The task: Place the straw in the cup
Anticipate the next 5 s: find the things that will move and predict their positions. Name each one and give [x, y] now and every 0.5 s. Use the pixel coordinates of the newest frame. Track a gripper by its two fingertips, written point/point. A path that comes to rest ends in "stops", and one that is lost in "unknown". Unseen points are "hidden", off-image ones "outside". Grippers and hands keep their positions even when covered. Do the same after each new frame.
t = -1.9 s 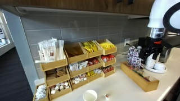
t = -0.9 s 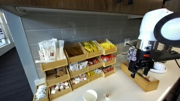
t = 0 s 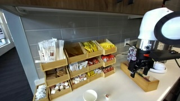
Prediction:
gripper: [144, 74]/[133, 77] [135, 87]/[122, 89] [129, 92]/[116, 93] [126, 96]/[113, 95] outside outside outside outside outside outside [110, 99]/[109, 99]

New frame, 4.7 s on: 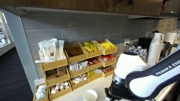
gripper: outside [108, 97]/[107, 97] [101, 95]/[100, 95] [100, 94]/[99, 94] [103, 100]/outside outside outside outside outside outside outside

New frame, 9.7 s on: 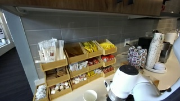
gripper: outside outside outside outside outside outside outside [105, 99]/outside outside outside outside

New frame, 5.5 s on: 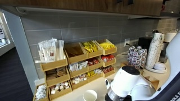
thin pale straw: hidden hidden hidden hidden [97, 100] [98, 100] [97, 97] [95, 93] [91, 90] [89, 90] [89, 92]
gripper: outside outside outside outside outside [100, 100]/[100, 100] [96, 96]/[96, 97] [91, 89]/[91, 89] [87, 84]/[87, 84] [86, 83]/[86, 83] [85, 84]/[85, 84]

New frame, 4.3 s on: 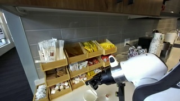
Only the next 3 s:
thin pale straw: [90, 89] [89, 91] [88, 94] [87, 97] stops
gripper: [86, 83]/[86, 83] [86, 83]/[86, 83] [84, 86]/[84, 86] [85, 87]/[83, 89] [88, 81]/[82, 88] [94, 74]/[87, 82] [100, 72]/[92, 78]

